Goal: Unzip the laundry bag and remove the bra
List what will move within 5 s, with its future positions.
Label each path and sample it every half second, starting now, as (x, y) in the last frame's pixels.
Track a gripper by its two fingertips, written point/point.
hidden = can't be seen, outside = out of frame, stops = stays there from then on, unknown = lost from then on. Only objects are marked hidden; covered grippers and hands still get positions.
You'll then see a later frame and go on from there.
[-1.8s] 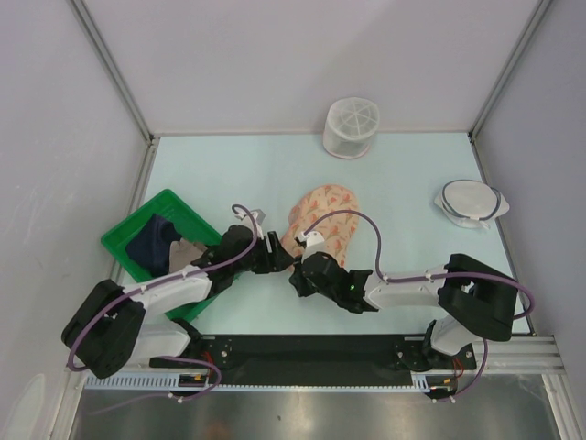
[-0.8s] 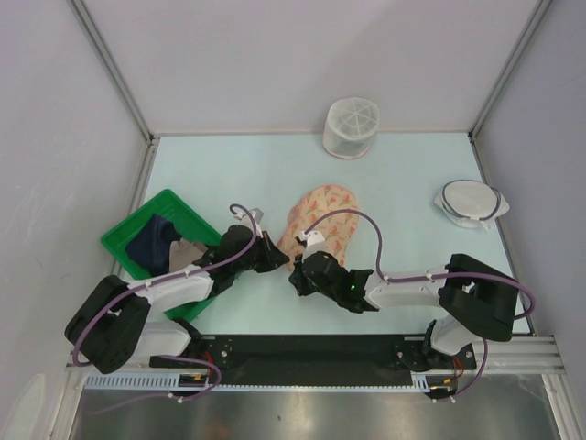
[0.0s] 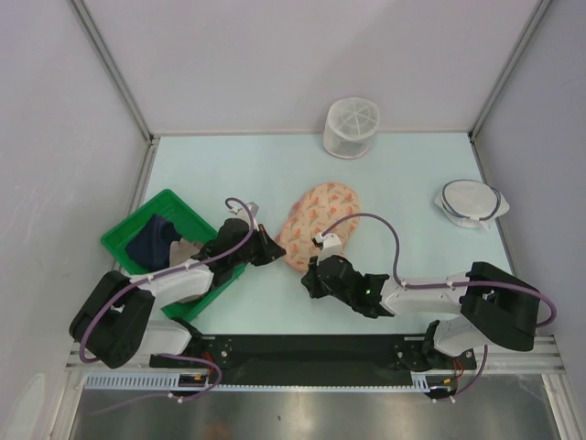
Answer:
robot's left gripper: (284, 251)/(284, 251) (282, 249)/(282, 249) (284, 246)/(284, 246) (284, 246)/(284, 246) (284, 247)/(284, 247) (284, 247)/(284, 247) (284, 248)/(284, 248) (284, 249)/(284, 249) (277, 258)/(298, 259) (250, 226)/(277, 229) (216, 224)/(246, 224)
robot's right gripper: (303, 279)/(303, 279) (311, 280)/(311, 280) (314, 279)/(314, 279) (320, 277)/(320, 277) (331, 272)/(331, 272) (342, 265)/(342, 265) (346, 261)/(346, 261) (347, 257)/(347, 257) (361, 256)/(372, 256) (361, 235)/(388, 235) (298, 264)/(319, 254)

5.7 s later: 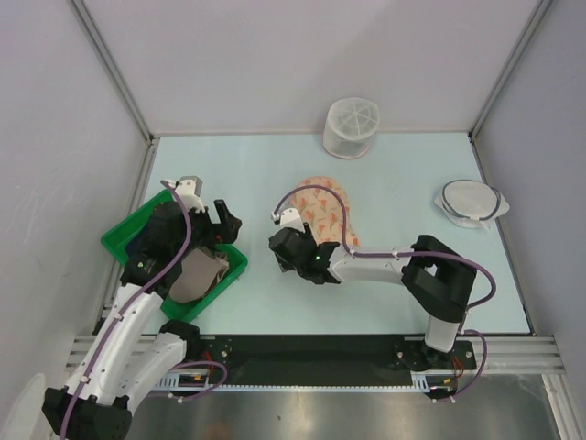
pink patterned laundry bag: (321, 227) (323, 225) (325, 224) (333, 225) (343, 225) (351, 227) stops
white satin bra: hidden hidden (323, 229) (323, 229) (323, 229) (323, 229) (323, 229) (323, 229) (324, 228) (324, 224) (322, 216)
robot's left gripper: (209, 222)/(239, 221) (209, 223)/(239, 222) (209, 224)/(239, 222) (210, 224)/(240, 223) (210, 225)/(240, 223) (224, 223)/(255, 225) (305, 211)/(334, 218) (319, 216)/(347, 224) (317, 222)/(342, 230) (328, 225)/(328, 225) (327, 196)/(327, 196)
robot's right gripper: (285, 255)/(303, 247) (301, 247)/(302, 246) (320, 227)/(320, 227) (358, 221)/(358, 221) (394, 229)/(400, 230) (398, 226)/(425, 233) (387, 230)/(416, 236) (393, 231)/(423, 238) stops

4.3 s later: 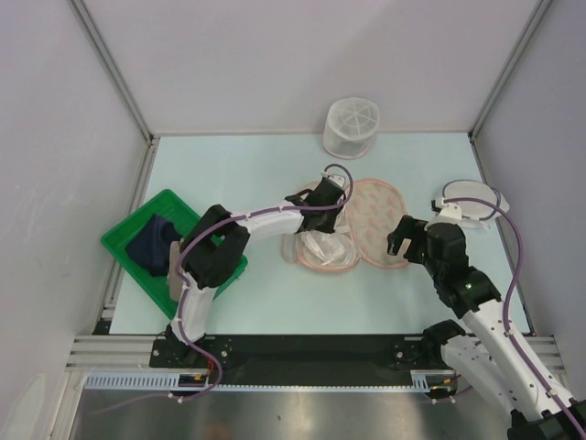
white satin bra: (325, 227) (323, 219) (317, 210) (288, 189) (234, 185) (184, 209) (179, 237) (179, 252) stops
robot's left gripper: (326, 225)/(331, 227) (328, 210)/(328, 210) (320, 188)/(320, 188) (290, 164)/(290, 164) (223, 160)/(223, 160) (162, 182)/(162, 182) (148, 213)/(148, 213) (147, 231)/(167, 222) (132, 237)/(163, 221) (132, 216)/(165, 200) (143, 218)/(175, 204)
robot's right gripper: (390, 236)/(420, 241) (390, 235)/(420, 241) (390, 235)/(421, 241) (390, 235)/(421, 240) (389, 234)/(419, 238) (384, 231)/(414, 235) (380, 228)/(410, 231) (380, 229)/(409, 232) (378, 231)/(407, 234) (409, 231)/(436, 243) (416, 241)/(435, 252)

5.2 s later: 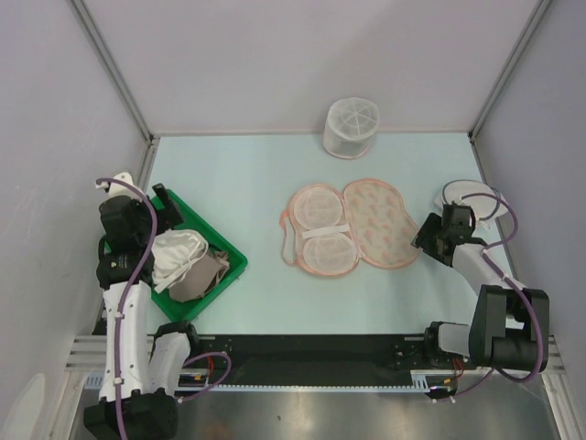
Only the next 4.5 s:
pink patterned laundry bag: (351, 227) (351, 227) (351, 226) (350, 225) (339, 224) (326, 227) stops
robot's left gripper: (144, 217)/(176, 204) (148, 218)/(179, 206) (149, 218)/(181, 206) (150, 220)/(182, 208) (150, 220)/(182, 208) (151, 220)/(182, 208) (151, 220)/(182, 208) (151, 220)/(182, 208) (177, 214)/(209, 209) (182, 202)/(215, 202)
robot's right gripper: (415, 242)/(433, 253) (413, 246)/(421, 249) (420, 241)/(420, 241) (416, 230)/(416, 230) (386, 217)/(386, 217) (340, 224)/(340, 224) (309, 246)/(309, 246) (295, 255)/(313, 249) (322, 236)/(346, 230) (380, 216)/(410, 217)

